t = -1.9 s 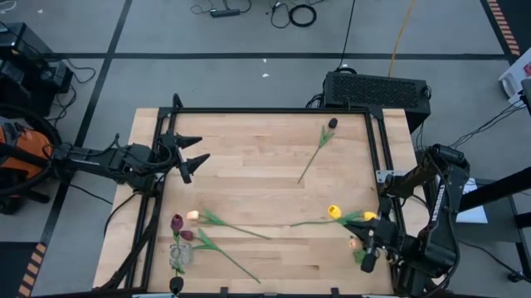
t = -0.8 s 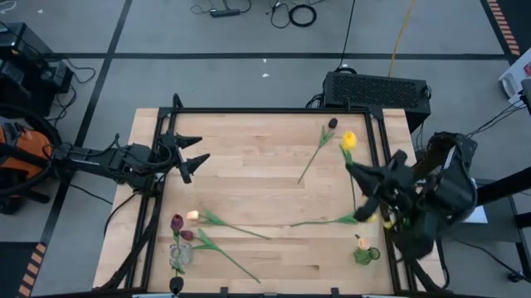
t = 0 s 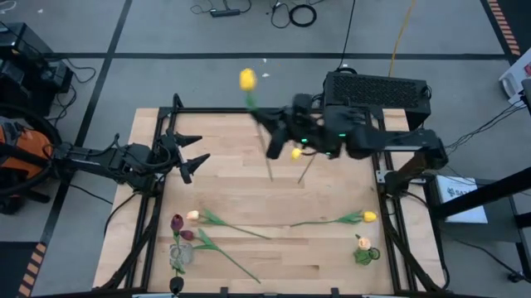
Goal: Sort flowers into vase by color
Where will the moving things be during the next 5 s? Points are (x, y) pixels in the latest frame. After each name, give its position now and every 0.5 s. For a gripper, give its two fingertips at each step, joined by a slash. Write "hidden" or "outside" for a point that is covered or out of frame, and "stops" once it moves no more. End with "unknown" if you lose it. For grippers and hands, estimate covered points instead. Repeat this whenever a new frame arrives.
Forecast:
yellow tulip: (256, 118) (263, 150) (261, 146) (234, 152) (228, 155) (227, 157) (230, 162) (233, 165) (236, 168) (237, 173) (241, 173)
robot's left gripper: (202, 137)/(210, 154) (203, 136)/(210, 154) (214, 148)/(211, 168) (232, 159)/(224, 181) (243, 160)/(235, 183) (241, 158)/(237, 175) (241, 171)/(241, 172) (240, 176)/(240, 177) (240, 179)/(240, 180) stops
robot's right gripper: (252, 112)/(252, 112) (256, 138)/(256, 138) (256, 136)/(256, 136) (229, 149)/(229, 149) (227, 155)/(227, 155) (226, 158)/(226, 158) (228, 159)/(231, 155) (238, 165)/(246, 154) (235, 175)/(242, 159) (233, 173)/(241, 157) (232, 173)/(234, 168)

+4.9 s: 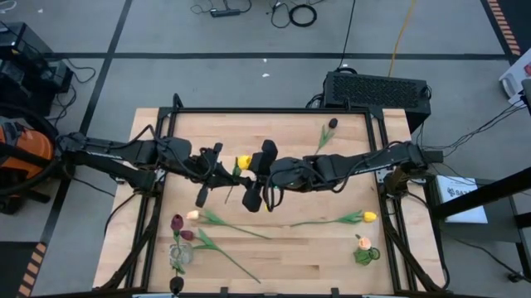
yellow tulip: (236, 175) (259, 168) (291, 169) (328, 190) (358, 223) (382, 248) (387, 245) (388, 214) (385, 216) (382, 222) (379, 233)
robot's left gripper: (238, 183)/(238, 183) (239, 182)/(238, 184) (237, 169)/(235, 183) (235, 160)/(234, 176) (234, 155)/(235, 169) stops
robot's right gripper: (231, 174)/(235, 165) (242, 171)/(242, 171) (291, 162)/(291, 162) (321, 191)/(321, 191) (356, 220)/(356, 220) (381, 249)/(381, 249) (384, 244)/(384, 244) (384, 216)/(384, 216) (382, 211)/(382, 211) (379, 222)/(379, 222) (375, 237)/(375, 235)

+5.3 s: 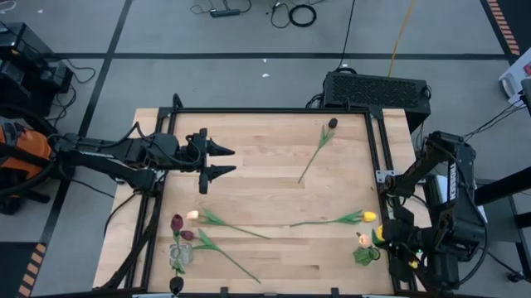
yellow tulip: (379, 239) (383, 248) (385, 252) (387, 254) (390, 252) stops
peach tulip with round bloom: (365, 244) (377, 261) (380, 267) stops
green glass vase: (366, 256) (375, 263) stops
robot's left gripper: (234, 152)/(235, 166) (234, 152)/(235, 166) (234, 152)/(235, 166) (234, 152)/(235, 166) (234, 152)/(235, 166) (234, 152)/(235, 166) (234, 152)/(235, 166) (234, 150)/(235, 165) (234, 151)/(235, 165) (235, 154)/(235, 170) (228, 162)/(228, 177)
robot's right gripper: (376, 245)/(377, 243) (381, 255)/(382, 249) (385, 264)/(387, 254) (394, 267)/(396, 255) (391, 263)/(394, 251) (397, 261)/(399, 251) (405, 256)/(406, 246) (378, 191)/(379, 185) (340, 179)/(344, 171) (272, 169)/(279, 160) (277, 159)/(286, 155)

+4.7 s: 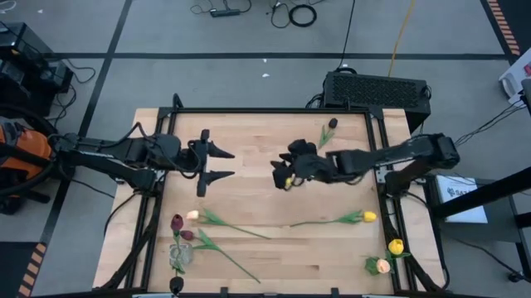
pale peach tulip: (222, 223) (222, 223) (222, 223) (222, 223) (222, 223) (225, 221) (240, 204) (261, 179) (275, 163) (282, 160) (314, 159)
robot's left gripper: (234, 157)/(234, 172) (227, 158)/(228, 172) (225, 152)/(229, 165) (225, 151)/(229, 163) (223, 151)/(227, 164) (209, 148)/(212, 162) (197, 146)/(199, 159) (194, 142)/(195, 155) (205, 150)/(205, 163) (213, 154)/(213, 167) (236, 162)/(238, 175)
robot's right gripper: (271, 162)/(278, 156) (277, 161)/(285, 156) (270, 180)/(275, 172) (243, 209)/(242, 198) (214, 219)/(214, 205) (211, 223)/(213, 208) (226, 208)/(226, 207) (264, 165)/(264, 165) (257, 169)/(257, 169) (268, 158)/(268, 158) (305, 146)/(305, 145)

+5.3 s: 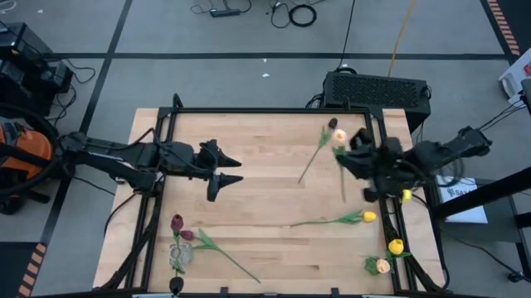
pale peach tulip: (340, 159) (379, 150) (379, 151) (376, 152) (373, 148) (373, 147) (392, 138) (405, 150) (398, 194) (386, 256) (399, 273)
robot's left gripper: (241, 164)/(242, 177) (241, 159)/(244, 172) (230, 153)/(232, 167) (220, 158)/(222, 171) (211, 164)/(212, 177) (204, 170)/(202, 183) stops
robot's right gripper: (335, 155)/(335, 155) (375, 149)/(374, 148) (371, 153)/(371, 152) (370, 154)/(369, 153) (365, 149)/(365, 149) (365, 149)/(365, 149) (387, 136)/(387, 136) (414, 146)/(414, 146) (397, 194)/(397, 194) (399, 262)/(399, 262) (385, 291)/(385, 291)

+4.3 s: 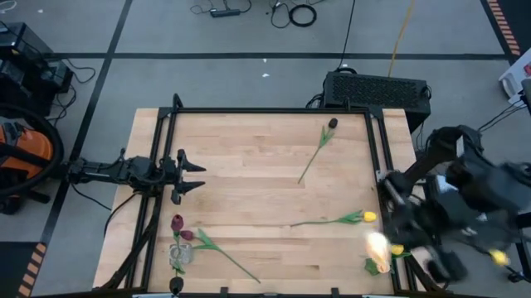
pale peach tulip: (382, 250) (394, 268) (407, 285) (415, 280) (418, 273) (415, 273) (409, 273) (404, 272) (402, 271) (401, 269) (400, 265)
robot's right gripper: (378, 241)/(378, 241) (395, 292)/(395, 292) (394, 296)/(394, 296) (417, 274)/(417, 274) (414, 274)/(414, 274) (412, 276)/(412, 276) (402, 273)/(402, 273) (399, 276)/(397, 274) (400, 276)/(397, 274) (408, 278)/(397, 267) (409, 269)/(397, 256)

